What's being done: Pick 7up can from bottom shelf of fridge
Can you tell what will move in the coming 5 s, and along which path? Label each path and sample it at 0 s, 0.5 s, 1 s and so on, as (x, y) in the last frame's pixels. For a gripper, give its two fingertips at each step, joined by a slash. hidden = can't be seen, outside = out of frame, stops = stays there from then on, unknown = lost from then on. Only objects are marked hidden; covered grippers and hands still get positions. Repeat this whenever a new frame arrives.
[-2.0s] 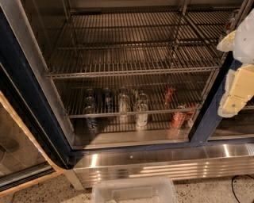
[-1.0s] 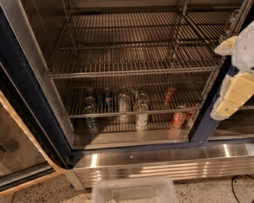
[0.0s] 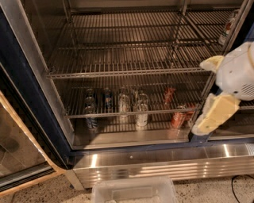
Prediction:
robot gripper: (194, 132)/(200, 65) (183, 135)/(193, 69) (173, 140)/(189, 78) (160, 146)/(183, 92) (152, 142)/(180, 94) (146, 142)/(178, 100) (142, 143)/(174, 108) (141, 141)/(173, 108) (138, 136)/(172, 110) (134, 131)/(169, 110) (131, 134)/(166, 114)

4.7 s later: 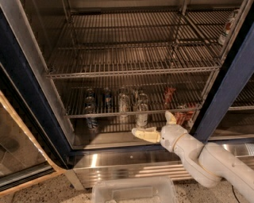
robot gripper: (132, 131)/(166, 112) (130, 135)/(165, 114) (125, 141)/(162, 119) (121, 143)/(157, 122) (120, 136)/(154, 120) (119, 135)/(152, 120) (120, 133)/(152, 121) (121, 131)/(152, 122) (120, 130)/(151, 122) (121, 128)/(152, 121) (120, 127)/(153, 121)

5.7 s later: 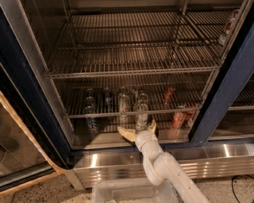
robot gripper: (119, 128)/(154, 121) (119, 128)/(155, 120) (120, 127)/(156, 120) (122, 124)/(157, 118) (123, 122)/(159, 116) (125, 120)/(160, 115) (128, 117)/(159, 115) (132, 115)/(155, 114) (135, 115)/(151, 114) stops

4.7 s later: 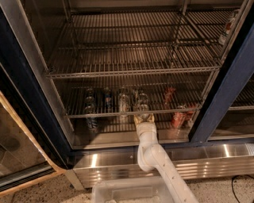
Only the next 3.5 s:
silver 7up can: (143, 115) (143, 117) (144, 119) (143, 122) (141, 128) (140, 130) (139, 136) (138, 139)
robot gripper: (136, 115)/(151, 114) (136, 116)/(152, 115) (135, 117)/(152, 116) (134, 120)/(151, 118) (132, 127)/(150, 125) (131, 129)/(149, 127) (129, 135)/(148, 132) (128, 138)/(147, 134)

